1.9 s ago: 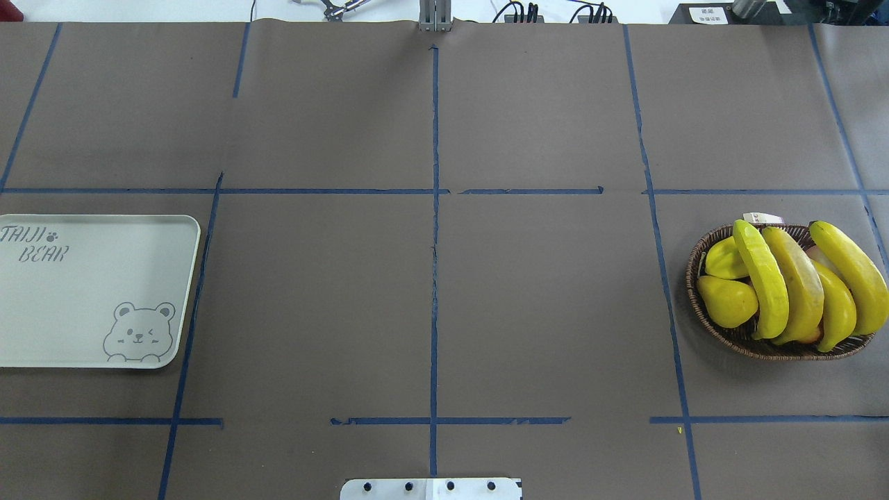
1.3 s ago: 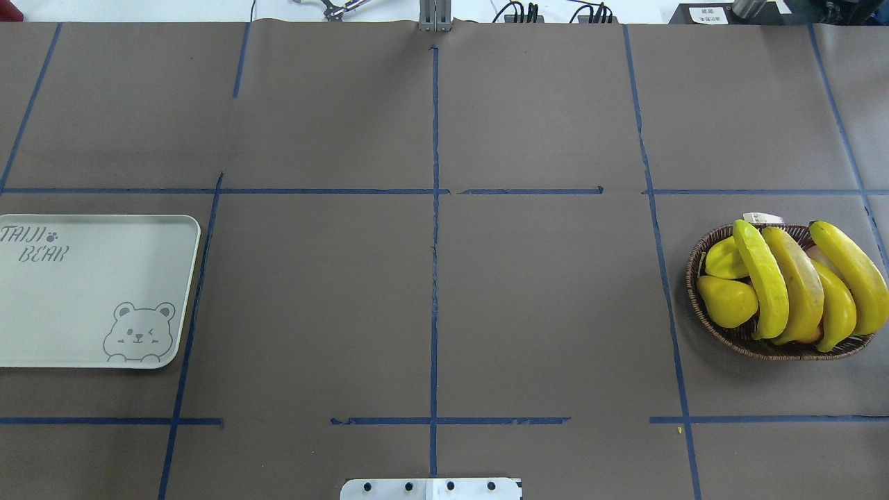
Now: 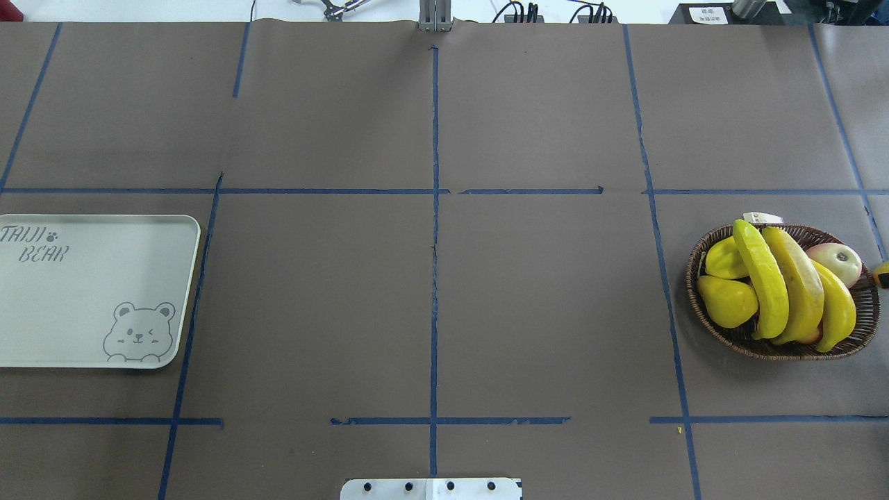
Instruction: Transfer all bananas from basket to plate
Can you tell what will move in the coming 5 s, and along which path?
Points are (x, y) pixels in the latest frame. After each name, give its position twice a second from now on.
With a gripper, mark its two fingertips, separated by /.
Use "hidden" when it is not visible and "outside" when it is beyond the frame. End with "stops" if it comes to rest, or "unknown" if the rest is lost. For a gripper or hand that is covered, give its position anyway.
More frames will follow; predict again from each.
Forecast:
yellow banana: (885, 275) (886, 279) (886, 279) (886, 279) (886, 279) (886, 279) (886, 279) (886, 279) (884, 274) (882, 264) (877, 247)
robot's right gripper: (881, 281)/outside (881, 283)/outside outside outside outside outside outside (884, 263)/outside (864, 256)/outside (861, 256)/(876, 270) (878, 258)/outside

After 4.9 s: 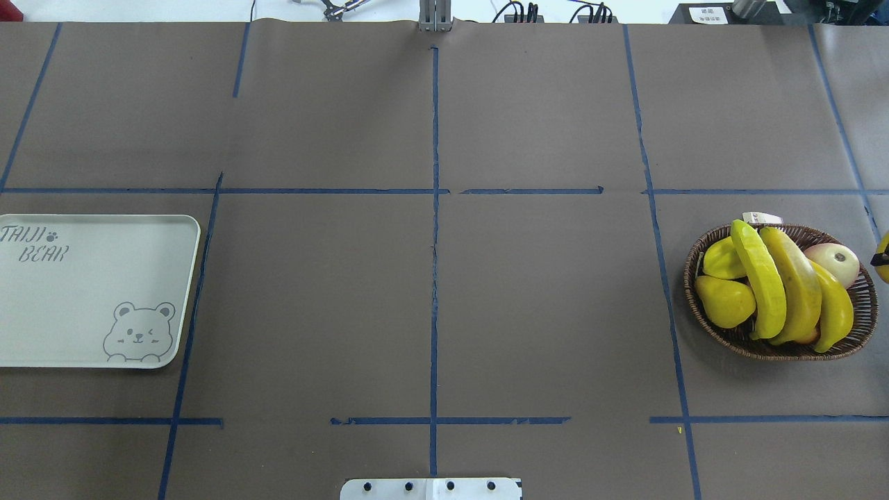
yellow banana: (885, 258) (853, 212) (822, 166) (752, 132) (647, 130) (543, 146) (458, 175) (406, 201) (389, 201) stops
robot's left gripper: outside outside outside outside (61, 144)/(102, 150) (214, 151)/(259, 142) (287, 127)/(337, 114) (336, 131)/(388, 117) (360, 160)/(411, 150) (374, 173)/(413, 165) (385, 174)/(406, 170)
robot's right gripper: (873, 261)/outside (888, 229)/outside (828, 185)/(843, 189) (734, 163)/(748, 165) (627, 158)/(642, 161) (526, 167)/(543, 170) (438, 212)/(458, 214) (387, 233)/(409, 235) (370, 231)/(392, 233) stops

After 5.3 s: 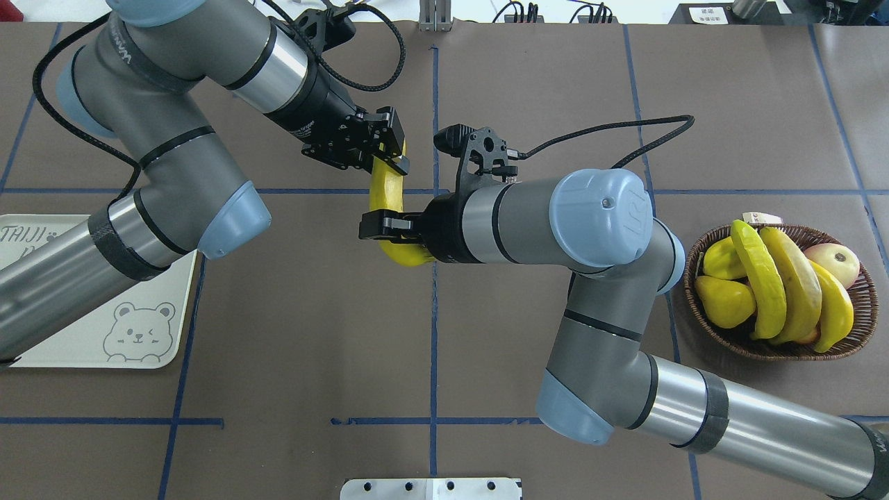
yellow banana: (389, 201) (386, 203) (377, 213) (351, 218) (314, 196) (213, 173) (99, 200) (26, 260) (3, 297) (3, 292) (6, 285)
robot's left gripper: (385, 174)/(406, 170) (383, 175)/(402, 171) (368, 183)/(386, 179) (345, 189)/(362, 185) (304, 165)/(321, 160) (199, 143)/(215, 136) (85, 170)/(101, 166) (1, 198)/(19, 200) outside outside outside/(17, 265)
robot's right gripper: (365, 231)/(393, 235) (355, 225)/(410, 234) (358, 215)/(414, 225) (368, 202)/(424, 214) (389, 199)/(446, 212) (468, 183)/(526, 199) (581, 180)/(637, 187) (703, 187)/(756, 182) (800, 194)/(852, 175) (833, 198)/(883, 176) (833, 198)/(883, 177)

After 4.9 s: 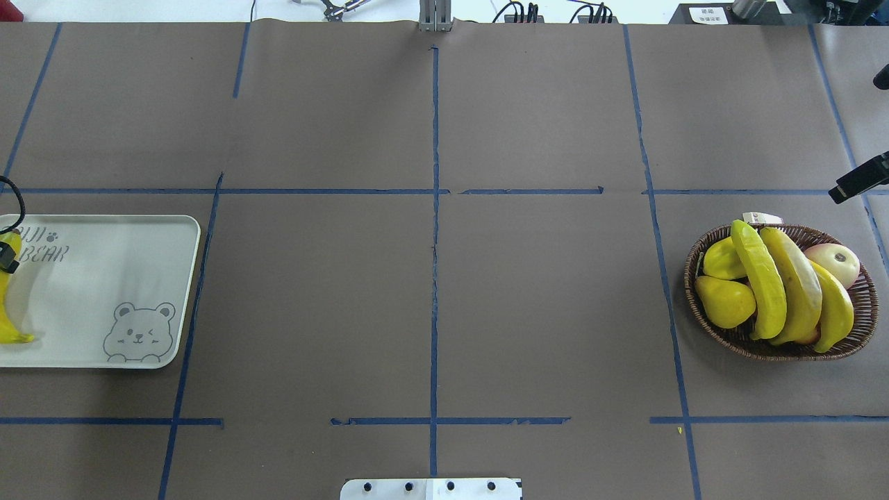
slender bright yellow banana: (764, 279) (764, 279) (764, 279) (764, 279) (764, 279) (764, 279) (764, 279) (764, 279) (760, 280) (754, 267) (728, 256)
robot's left gripper: outside/(11, 268) outside/(36, 253) outside/(43, 213) (8, 186)/(60, 198) (11, 186)/(62, 197) (10, 186)/(62, 198) (9, 187)/(61, 199) (8, 188)/(60, 200) (8, 189)/(60, 200) (8, 190)/(60, 201) (16, 188)/(68, 198)
robot's right gripper: (833, 198)/(883, 177) (833, 197)/(883, 175) (812, 196)/(868, 182) (778, 228)/(835, 219) (729, 275)/(786, 265) (740, 303)/(794, 292) (744, 309)/(792, 298) (745, 310)/(788, 300) (752, 307)/(774, 303) (747, 302)/(769, 297) (724, 276)/(746, 273)

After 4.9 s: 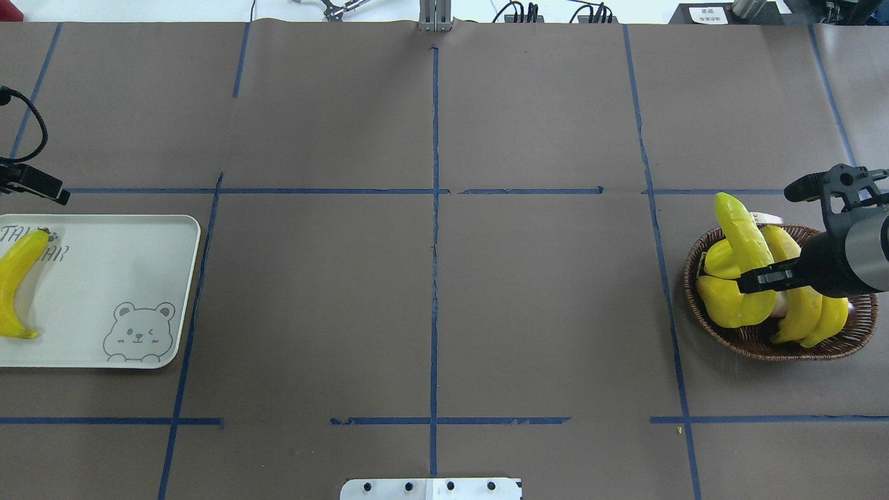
slender bright yellow banana: (750, 258) (662, 248) (574, 238) (486, 228) (435, 232) (405, 233) (394, 232) (393, 231) (392, 231) (386, 229) (335, 219)
robot's left gripper: (12, 188)/(63, 199) (47, 189)/(99, 194) (111, 178)/(157, 169) (232, 184)/(275, 165) (312, 184)/(357, 164) (358, 201)/(405, 181) (381, 216)/(425, 197) (399, 214)/(418, 207) (397, 214)/(415, 206) (393, 213)/(410, 206) (355, 211)/(372, 203)
robot's right gripper: (740, 287)/(761, 282) (635, 245)/(656, 244) (547, 238)/(567, 239) (475, 251)/(492, 252) (413, 260)/(432, 261) (386, 259)/(406, 260) (373, 257)/(393, 259) (372, 258)/(393, 259) (371, 256)/(394, 260) (364, 252)/(415, 261) (386, 252)/(438, 262)

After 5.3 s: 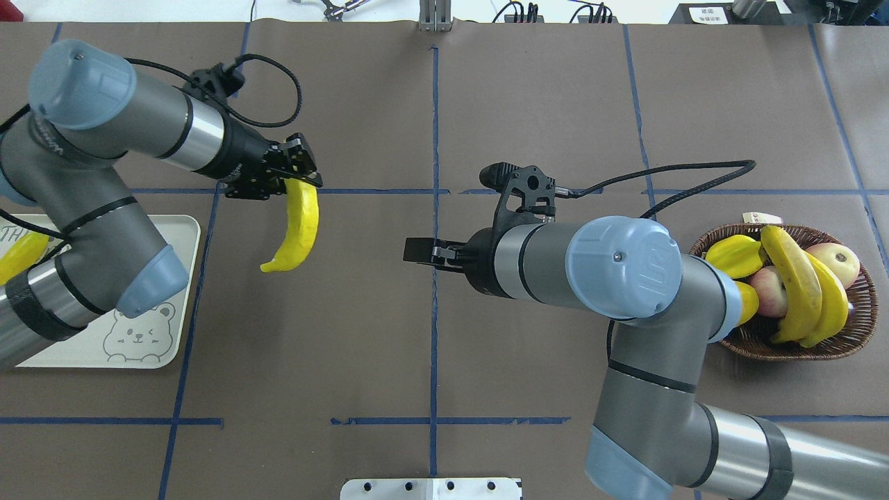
slender bright yellow banana: (299, 212) (201, 221) (105, 265) (57, 280) (61, 282) stops
robot's left gripper: (307, 194)/(324, 184) (201, 195)/(218, 185) (97, 245)/(115, 235) (54, 259)/(74, 251) (40, 257)/(75, 248) (11, 233)/(66, 221) (66, 211)/(118, 202) (95, 217)/(146, 210) stops
robot's right gripper: (409, 253)/(465, 264) (459, 240)/(518, 253) (490, 219)/(549, 233) (494, 219)/(554, 233) (494, 219)/(553, 233) (520, 209)/(580, 221) (612, 228)/(674, 222) (699, 265)/(757, 252) (743, 284)/(802, 273) (758, 289)/(815, 280) (762, 293)/(818, 285)

